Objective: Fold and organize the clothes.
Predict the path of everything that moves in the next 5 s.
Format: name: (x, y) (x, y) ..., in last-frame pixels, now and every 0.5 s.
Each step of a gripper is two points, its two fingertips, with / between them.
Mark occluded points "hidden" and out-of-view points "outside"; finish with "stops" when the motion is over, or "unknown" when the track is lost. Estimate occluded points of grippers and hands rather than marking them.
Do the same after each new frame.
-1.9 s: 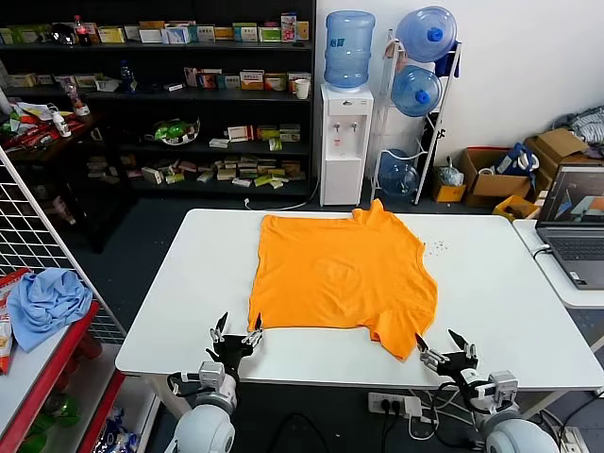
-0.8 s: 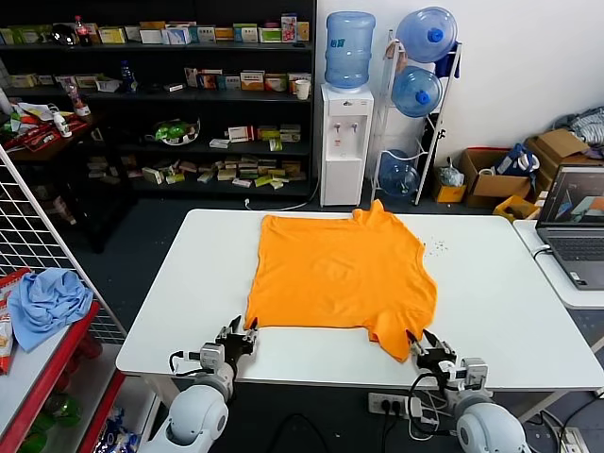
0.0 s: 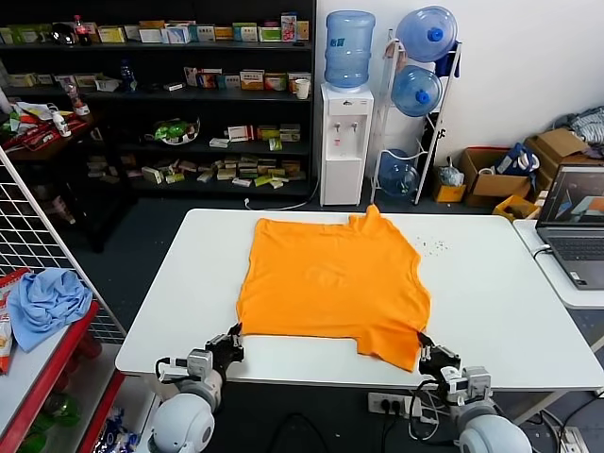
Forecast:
orange T-shirt: (336, 284) (338, 284) (336, 267) (335, 265) (334, 264) (334, 264) (334, 264) (335, 267) (334, 282) (333, 296) (333, 299)
robot's left gripper: (240, 323)/(242, 324) (237, 308)/(239, 308) (245, 282)/(247, 282) (252, 269)/(254, 270) (238, 275)/(255, 279) (231, 280)/(262, 286) (241, 286)/(256, 289) (241, 294)/(243, 294) (230, 307)/(232, 307) (223, 327)/(226, 327) (220, 328)/(241, 333)
robot's right gripper: (424, 335)/(421, 335) (424, 324)/(421, 324) (425, 289)/(423, 290) (419, 271)/(416, 272) (434, 278)/(412, 281) (441, 300)/(410, 305) (435, 309)/(423, 311) (434, 312)/(431, 312) (442, 322)/(440, 323) (444, 343)/(440, 343) (448, 329)/(423, 335)

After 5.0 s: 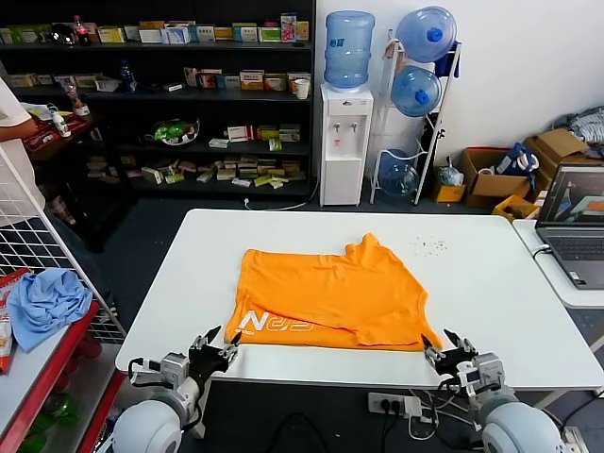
orange T-shirt: (333, 299) (333, 299) (333, 299) (333, 299) (332, 298) (326, 295) (324, 293) (323, 303) (323, 313) stops
robot's left gripper: (220, 328)/(241, 333) (224, 290)/(256, 296) (237, 255)/(266, 259) (236, 248)/(264, 250) (234, 254)/(256, 255) (241, 256)/(247, 256) (238, 250)/(240, 250) (226, 263)/(228, 263) (228, 299)/(234, 299) (215, 304)/(239, 305) (220, 311)/(241, 309)
robot's right gripper: (448, 329)/(423, 335) (449, 283)/(415, 287) (434, 253)/(405, 253) (413, 244)/(386, 241) (393, 252)/(376, 250) (383, 250)/(381, 250) (389, 247)/(387, 247) (409, 271)/(407, 271) (414, 305)/(408, 306) (419, 313)/(393, 318) (422, 314)/(389, 320)

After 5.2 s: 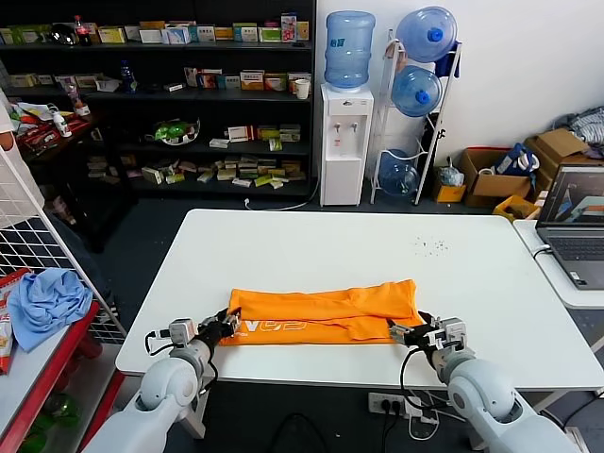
orange T-shirt: (323, 315) (323, 316) (269, 311) (247, 308) (258, 307) (267, 306) (268, 308) stops
robot's left gripper: (225, 312)/(241, 311) (238, 313)/(240, 313) (201, 304)/(203, 304) (139, 283)/(141, 283) (206, 284)/(208, 284) (275, 287)/(278, 286) (296, 291)/(309, 290) (260, 290)/(290, 288) (216, 298)/(245, 296) (212, 304)/(239, 300) (229, 307)/(243, 305)
robot's right gripper: (421, 314)/(388, 320) (421, 316)/(388, 321) (421, 305)/(387, 310) (421, 304)/(386, 308) (427, 308)/(393, 312) (431, 313)/(397, 317) (428, 313)/(394, 316) (429, 309)/(395, 313) (432, 310)/(399, 315) (436, 310)/(402, 315) (436, 307)/(402, 312)

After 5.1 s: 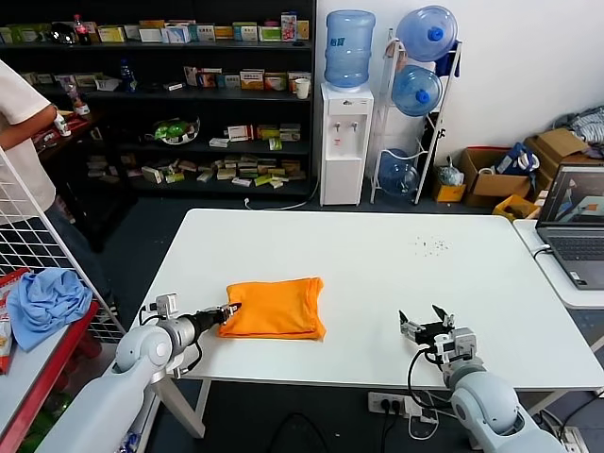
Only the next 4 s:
orange T-shirt: (273, 310) (229, 303) (175, 295) (172, 288) (170, 280) (167, 272) (214, 277) (260, 282) (307, 287)
robot's left gripper: (234, 306)/(242, 305) (219, 299)/(221, 298) (151, 285)/(154, 285) (84, 255)/(86, 256) (99, 245)/(102, 247) (169, 260)/(171, 261) (236, 282)/(239, 283) (306, 274)/(308, 274) (331, 262)/(344, 260)
robot's right gripper: (436, 308)/(402, 312) (431, 306)/(397, 311) (420, 302)/(387, 308) (416, 298)/(383, 305) (415, 302)/(382, 308) (423, 304)/(390, 310) (435, 307)/(401, 313) (451, 311)/(416, 316) (455, 308)/(420, 313)

